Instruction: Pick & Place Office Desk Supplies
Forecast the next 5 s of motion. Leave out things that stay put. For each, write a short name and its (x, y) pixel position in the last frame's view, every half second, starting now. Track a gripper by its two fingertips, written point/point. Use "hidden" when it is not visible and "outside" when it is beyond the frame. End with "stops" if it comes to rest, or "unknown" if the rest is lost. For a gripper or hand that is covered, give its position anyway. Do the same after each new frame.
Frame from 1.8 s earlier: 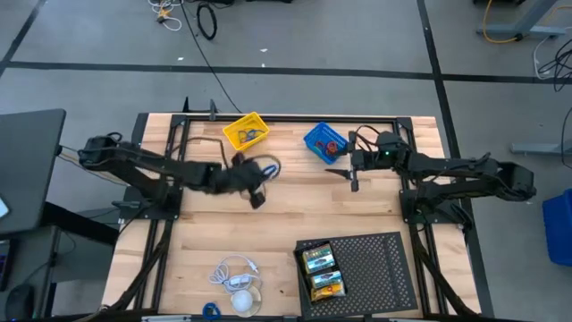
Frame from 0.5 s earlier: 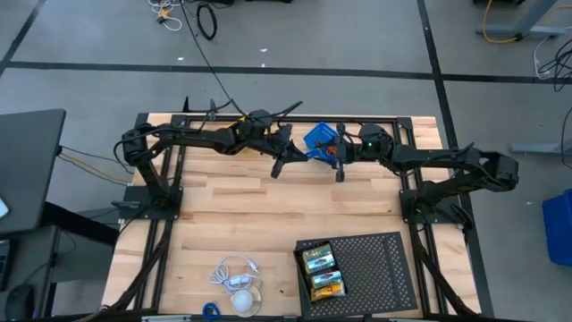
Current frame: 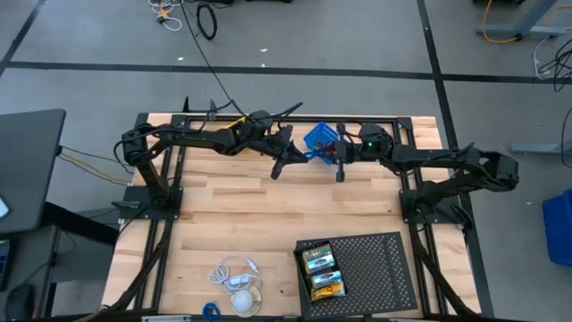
blue coiled cord: (314, 154) (312, 149) (319, 146) stops
robot's left gripper: (308, 160)/(308, 161) (306, 146)/(305, 154) (291, 138)/(291, 146) (293, 139)/(293, 148) (293, 139)/(293, 148) (286, 145)/(285, 156) (265, 158)/(265, 167) (240, 206)/(238, 214) (214, 256)/(212, 264) (217, 297)/(217, 306) (207, 303)/(209, 313)
robot's right gripper: (313, 154)/(313, 153) (314, 149)/(314, 148) (327, 139)/(327, 139) (331, 140)/(331, 140) (329, 144)/(334, 135) (314, 144)/(318, 134) (324, 153)/(324, 139) (359, 168)/(359, 155) stops

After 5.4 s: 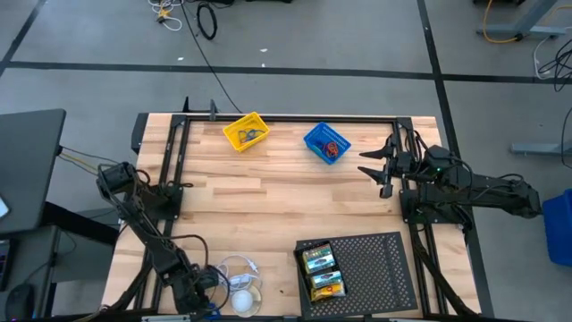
blue coiled cord: (211, 311) (211, 311) (208, 290) (206, 269) (227, 235) (272, 203) (300, 179) (312, 155) (322, 135) stops
robot's left gripper: (205, 299)/(208, 309) (211, 301)/(214, 310) (209, 305)/(209, 305) (199, 275)/(200, 275) (220, 227)/(221, 228) (274, 204)/(274, 205) (307, 167)/(307, 168) (313, 140)/(313, 141) (322, 134)/(322, 134) stops
robot's right gripper: (357, 167)/(358, 154) (357, 167)/(358, 154) (357, 166)/(358, 154) (357, 166)/(359, 153) (355, 166)/(357, 154) (340, 174)/(340, 161) (340, 166)/(341, 153) (332, 152)/(334, 140) (320, 147)/(322, 136) (320, 145)/(323, 135) (324, 134)/(324, 133)

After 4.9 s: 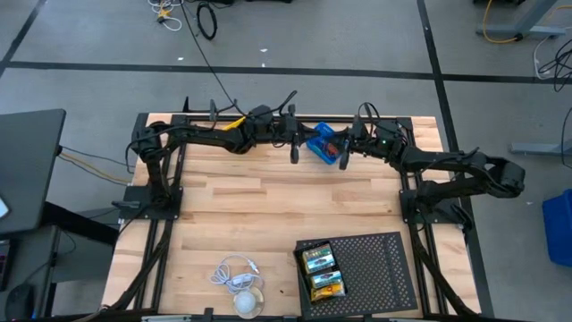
robot's left gripper: (321, 133)/(321, 134) (321, 134)/(321, 138) (314, 121)/(316, 130) (308, 117)/(309, 127) (307, 118)/(308, 129) (303, 120)/(304, 130) (296, 116)/(297, 127) (278, 97)/(281, 108) (270, 95)/(273, 105) stops
robot's right gripper: (323, 135)/(323, 134) (328, 129)/(329, 128) (333, 128)/(334, 127) (324, 130)/(326, 128) (322, 138)/(326, 131) (342, 150)/(342, 140) (343, 162)/(342, 152) (342, 157)/(340, 148) (343, 160)/(341, 151) (343, 162)/(340, 154) (341, 160)/(340, 157)

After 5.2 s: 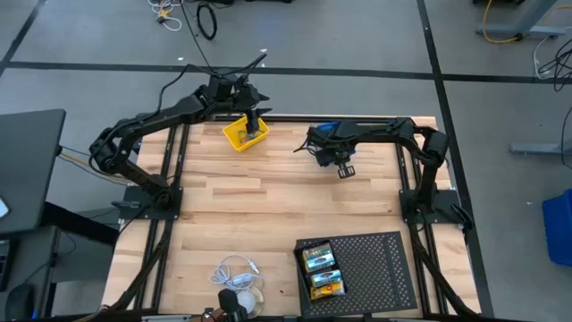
blue coiled cord: hidden hidden (341, 129) (353, 137) (354, 161) (353, 175) (354, 169) (354, 164) (352, 168) (349, 173) (341, 178)
blue coiled cord: hidden hidden (345, 126) (356, 134) (358, 158) (358, 172) (359, 167) (359, 161) (356, 165) (354, 168) (344, 174)
blue plastic basket: (333, 140) (338, 132) (344, 129) (355, 135) (355, 161) (354, 178) (355, 172) (357, 167) (355, 171) (353, 175) (347, 181)
robot's left gripper: (270, 99)/(272, 109) (270, 99)/(272, 109) (270, 99)/(272, 109) (270, 100)/(273, 110) (268, 104)/(271, 113) (268, 104)/(271, 113) (268, 104)/(271, 113) (268, 104)/(271, 113) (269, 106)/(271, 115) (274, 115)/(275, 124) (288, 149)/(281, 159)
robot's right gripper: (340, 158)/(339, 158) (339, 152)/(339, 152) (342, 150)/(342, 149) (356, 153)/(356, 153) (346, 184)/(347, 183) (352, 207)/(352, 207) (357, 198)/(357, 198) (356, 189)/(356, 188) (355, 168)/(355, 168) (356, 192)/(356, 191) (355, 203)/(355, 203)

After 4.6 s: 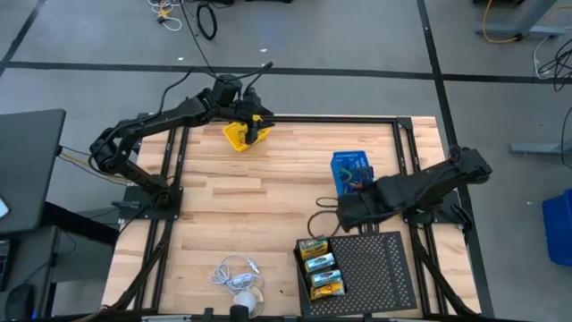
blue coiled cord: (349, 174) (342, 182) (347, 203) (360, 221) (373, 239) (375, 252) (374, 252) (372, 251) (371, 251) hidden hidden
blue coiled cord: (353, 169) (345, 178) (350, 199) (363, 216) (375, 234) (378, 248) (376, 248) (375, 248) (374, 247) hidden hidden
blue plastic basket: (352, 176) (348, 185) (354, 206) (366, 225) (378, 243) (380, 256) stops
robot's left gripper: (274, 115)/(275, 125) (293, 157)/(286, 166) (304, 156)/(301, 163) stops
robot's right gripper: (356, 196)/(356, 196) (355, 205)/(355, 205) (366, 226)/(366, 226) (381, 246)/(380, 245) (395, 265)/(394, 264) (398, 281)/(397, 281) (396, 285)/(393, 279) (395, 285)/(391, 275) (383, 273)/(380, 260) (370, 251)/(370, 251) (373, 250)/(373, 249)

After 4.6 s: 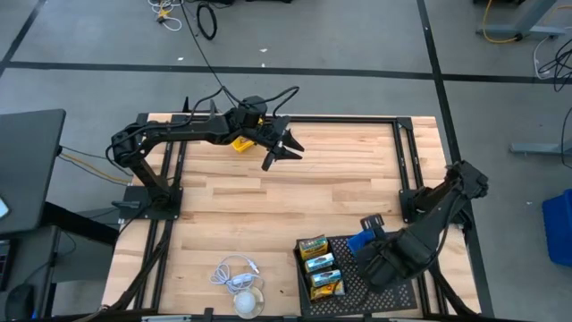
blue coiled cord: hidden hidden hidden (371, 250) hidden hidden (371, 250) (368, 249) (365, 248) (362, 247) (358, 247)
blue plastic basket: (378, 258) (378, 258) (378, 258) (378, 259) (378, 259) (378, 258) (377, 257) (374, 256) (370, 254) (367, 253) (363, 255)
robot's right gripper: (372, 250)/(372, 249) (373, 249)/(373, 249) (358, 232)/(358, 232) (352, 218)/(352, 218) (357, 229)/(357, 229) (401, 278)/(401, 278) (432, 283)/(432, 283) (411, 263)/(411, 263) (401, 256)/(401, 256) (394, 251)/(394, 251) (383, 251)/(383, 251)

